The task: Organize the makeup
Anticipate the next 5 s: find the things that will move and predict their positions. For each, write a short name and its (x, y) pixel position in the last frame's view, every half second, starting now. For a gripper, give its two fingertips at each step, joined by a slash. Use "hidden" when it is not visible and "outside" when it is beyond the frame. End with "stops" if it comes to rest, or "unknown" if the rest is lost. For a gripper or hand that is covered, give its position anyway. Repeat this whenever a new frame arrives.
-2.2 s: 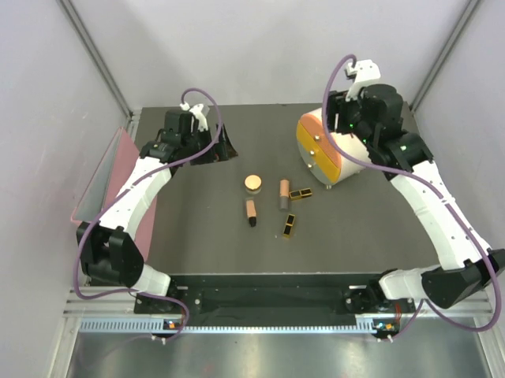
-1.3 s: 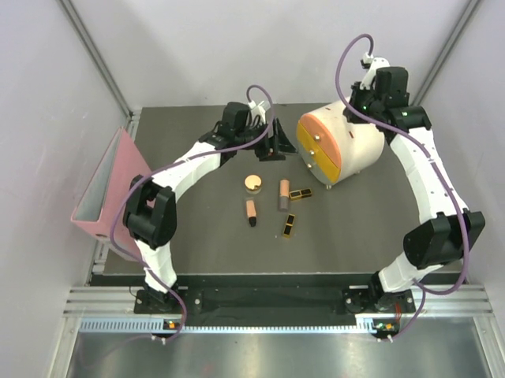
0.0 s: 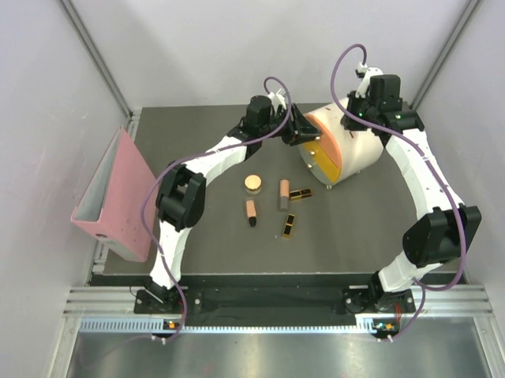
orange drawer: (324, 137) (326, 137) (324, 139) (320, 141) (317, 143) (315, 145) stops
beige tube with black cap: (251, 213) (251, 213) (251, 213) (251, 213) (251, 213) (251, 213) (251, 213) (251, 213) (251, 213) (251, 212) (250, 202)
robot's left gripper: (316, 138)/(321, 133) (321, 138)/(321, 137) (316, 141)/(317, 139) (306, 144)/(308, 143) (301, 147)/(303, 146) (290, 152)/(302, 147) (271, 155)/(288, 153) (233, 182)/(256, 182) (231, 211)/(252, 210) (243, 214)/(261, 213) (245, 210)/(254, 210)

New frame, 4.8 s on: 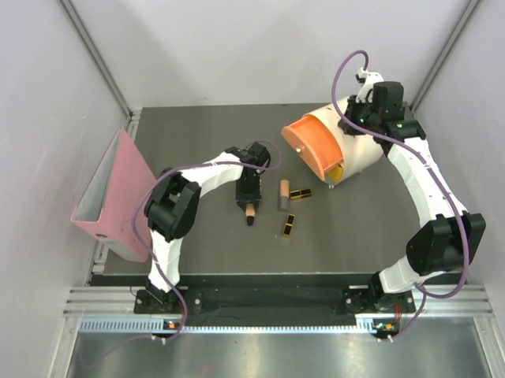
beige tube with black cap: (250, 211) (249, 188) (277, 146) (306, 128) (313, 124) (315, 123) (314, 149) (314, 155) stops
robot's left gripper: (248, 211)/(254, 210) (244, 193)/(252, 192) (273, 138)/(282, 137) (305, 126)/(311, 123) (311, 124)/(318, 120) (310, 121)/(318, 118) (306, 116)/(315, 116) (277, 109)/(286, 108) (253, 181)/(264, 179) (270, 205)/(284, 204) (271, 205)/(286, 202)

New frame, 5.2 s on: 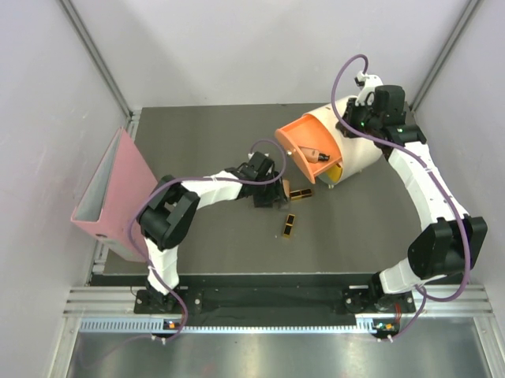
peach bottle with gray cap: (285, 195) (285, 195) (278, 196) (259, 199) (262, 173) (280, 136) (300, 119) (317, 123) (318, 133) (319, 133) (321, 130)
robot's left gripper: (273, 206)/(287, 202) (281, 206)/(288, 203) (275, 206)/(283, 203) (253, 214)/(261, 212) (255, 183)/(264, 182) (269, 151)/(277, 150) (297, 129)/(304, 126) (315, 135)/(322, 130) (315, 149)/(321, 142) (321, 140)/(326, 133) (322, 141)/(327, 134)

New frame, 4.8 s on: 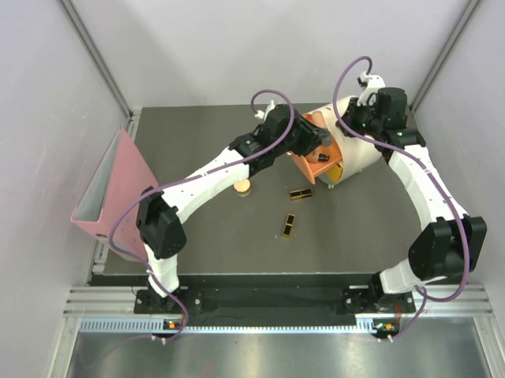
orange drawer: (309, 146) (309, 146) (309, 146) (309, 146) (309, 146) (309, 146) (309, 146) (310, 146) (314, 144) (323, 139) (325, 137)
peach bottle with gray cap: (322, 128) (320, 133) (320, 135) (322, 146) (320, 146) (311, 147) (311, 147) (312, 147) (316, 146) hidden hidden
robot's left gripper: (322, 141)/(327, 133) (320, 145)/(326, 138) (320, 147)/(326, 139) (322, 147)/(329, 137) (323, 123)/(329, 114) (277, 130)/(277, 130) (270, 172)/(270, 172) (285, 165)/(285, 165) (299, 160)/(299, 160) (313, 142)/(313, 142) (308, 151)/(313, 148)

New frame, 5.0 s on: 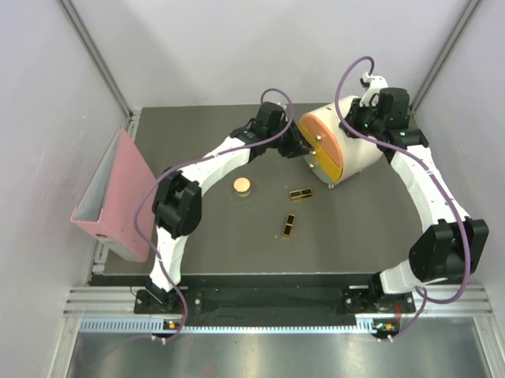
yellow drawer: (321, 152) (321, 152) (321, 152) (322, 152) (323, 152) (320, 153) (316, 154) (312, 156) stops
robot's left gripper: (308, 151)/(312, 148) (298, 167)/(308, 157) (307, 160)/(311, 153) (311, 156)/(314, 150) (315, 152)/(315, 151) (306, 155)/(307, 154) (294, 160)/(295, 158) (288, 168)/(295, 160) (276, 171)/(288, 168) (279, 208)/(295, 217) (275, 226)/(289, 235)

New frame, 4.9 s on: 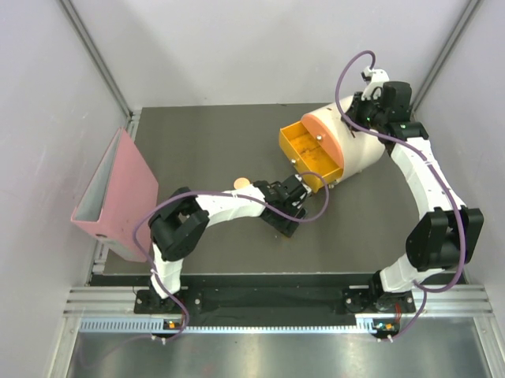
black and gold lipstick: (289, 225) hidden hidden (291, 188) (318, 163) (329, 159) (317, 159) (314, 167) stops
robot's left gripper: (275, 225)/(289, 235) (282, 229)/(285, 231) (275, 223)/(279, 226) (282, 196)/(287, 199) (313, 171)/(318, 174) (320, 167)/(325, 169) (309, 164)/(319, 168) (306, 162)/(320, 167) (267, 180)/(292, 191) (268, 202)/(288, 214) (280, 202)/(298, 214)

